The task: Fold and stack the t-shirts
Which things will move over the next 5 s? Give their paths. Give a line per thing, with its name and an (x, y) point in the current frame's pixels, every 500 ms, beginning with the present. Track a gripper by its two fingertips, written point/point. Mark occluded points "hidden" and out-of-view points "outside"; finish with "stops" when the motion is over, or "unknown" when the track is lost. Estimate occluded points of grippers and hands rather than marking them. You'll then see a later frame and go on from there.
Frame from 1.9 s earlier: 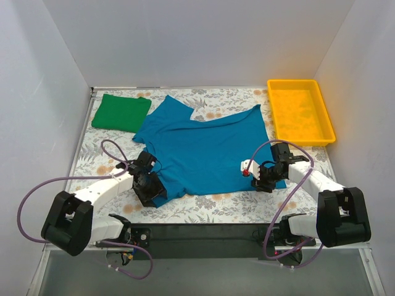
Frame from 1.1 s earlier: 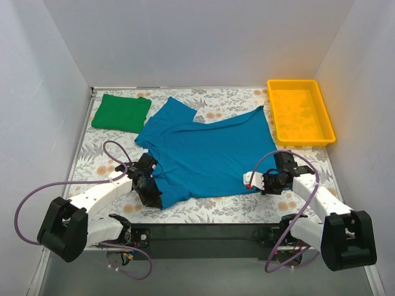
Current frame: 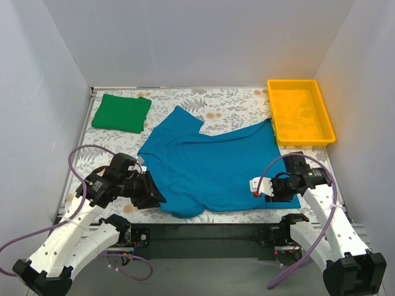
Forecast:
robot's left gripper: (160, 204)/(166, 200) (173, 143)/(186, 141) (165, 107)/(174, 106) (172, 109)/(178, 109) (175, 108)/(179, 108) (178, 109)/(179, 109) (155, 106)/(156, 106) (142, 111)/(143, 111) (137, 109)/(138, 109) stops
robot's right gripper: (274, 198)/(272, 190) (250, 168)/(254, 159) (254, 157)/(257, 150) (253, 157)/(257, 151) (254, 157)/(257, 151) (255, 157)/(258, 151) (256, 144)/(260, 140) (257, 115)/(263, 111) (256, 111)/(262, 109) (253, 111)/(260, 109) (252, 111)/(255, 110)

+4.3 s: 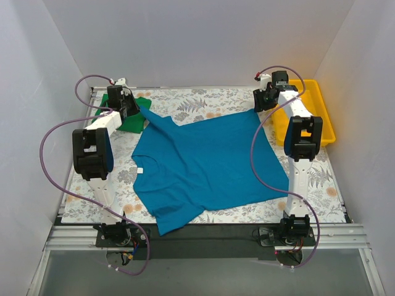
teal t-shirt: (204, 166) (204, 166) (204, 165) (201, 157) (196, 147) (195, 151) (194, 156) (197, 161) (201, 166) (199, 161) (199, 160)
robot's left gripper: (138, 108)/(139, 108) (139, 108)/(140, 107) (140, 108)/(141, 107) (133, 90)/(135, 90) (114, 65)/(115, 65) (42, 18)/(45, 18) (66, 25)/(68, 26) (139, 104)/(140, 104) (135, 100)/(136, 99) (141, 102)/(142, 101) (135, 98)/(136, 98)
robot's right gripper: (255, 111)/(261, 109) (252, 112)/(257, 111) (252, 109)/(252, 109) (256, 100)/(256, 100) (284, 69)/(284, 69) (377, 28)/(377, 28) (342, 40)/(342, 40) (262, 111)/(262, 111) (257, 106)/(257, 106) (257, 104)/(257, 104) (255, 108)/(255, 108)

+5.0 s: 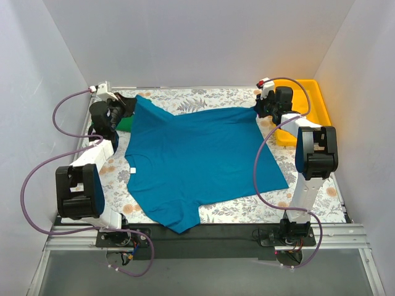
teal t-shirt: (199, 160) (199, 162) (199, 163) (200, 165) (201, 168) (202, 171) stops
robot's left gripper: (134, 99)/(136, 98) (135, 106)/(136, 105) (135, 109)/(136, 109) (134, 115)/(136, 115) (137, 124)/(138, 124) (140, 131)/(141, 130) (142, 135)/(143, 135) (146, 140)/(147, 140) (152, 146)/(153, 145) (156, 155)/(158, 154) (154, 153)/(165, 150)
robot's right gripper: (255, 108)/(255, 108) (257, 107)/(257, 107) (258, 109)/(258, 109) (261, 111)/(261, 111) (262, 113)/(262, 113) (264, 116)/(270, 113) (260, 125)/(268, 119) (256, 133)/(265, 126) stops

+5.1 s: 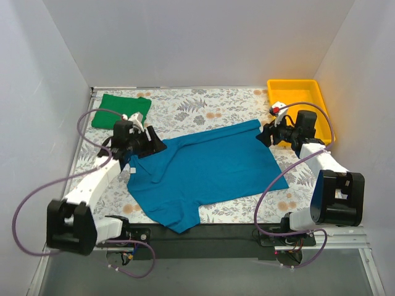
robot's left gripper: (155, 150)/(166, 147) (160, 152)/(169, 149) (160, 154)/(168, 151) (159, 154)/(167, 152) (162, 155)/(167, 154) (156, 152)/(163, 150) (157, 155)/(164, 154) (161, 158)/(165, 157) (164, 159)/(166, 158) (171, 160)/(172, 160) (182, 166)/(187, 165)

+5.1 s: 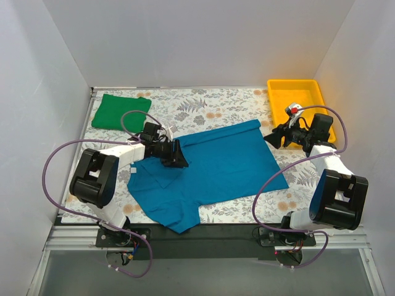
robot's left gripper: (182, 167)/(188, 165) (160, 144)/(171, 143) (152, 157)/(164, 156) (152, 158)/(164, 157) (153, 158)/(165, 158) (153, 158)/(165, 158) (153, 158)/(165, 158) (153, 158)/(165, 158) (154, 158)/(165, 158) (166, 151)/(176, 151) (178, 145)/(186, 146)
robot's right gripper: (264, 137)/(272, 130) (264, 129)/(273, 124) (256, 120)/(263, 116) (255, 120)/(262, 117) (255, 119)/(260, 117) (256, 119)/(258, 119) (257, 120)/(257, 120) (257, 123)/(257, 123) (261, 129)/(261, 129) stops

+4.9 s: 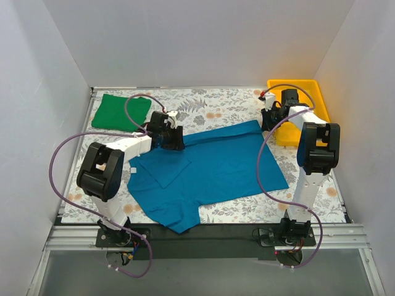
robot's left gripper: (176, 146)/(184, 147) (181, 147)/(186, 147) (182, 148)/(183, 148) (181, 150)/(183, 150) (179, 145)/(183, 146) (159, 143)/(176, 144) (128, 158)/(141, 147) (125, 152)/(133, 143) (126, 151)/(133, 145) (131, 150)/(132, 149) (134, 143)/(135, 142)
robot's right gripper: (263, 129)/(263, 129) (263, 129)/(263, 129) (263, 129)/(263, 129) (264, 129)/(264, 129) (264, 129)/(266, 128) (259, 130)/(264, 126) (251, 162)/(256, 155) (256, 161)/(260, 154) stops

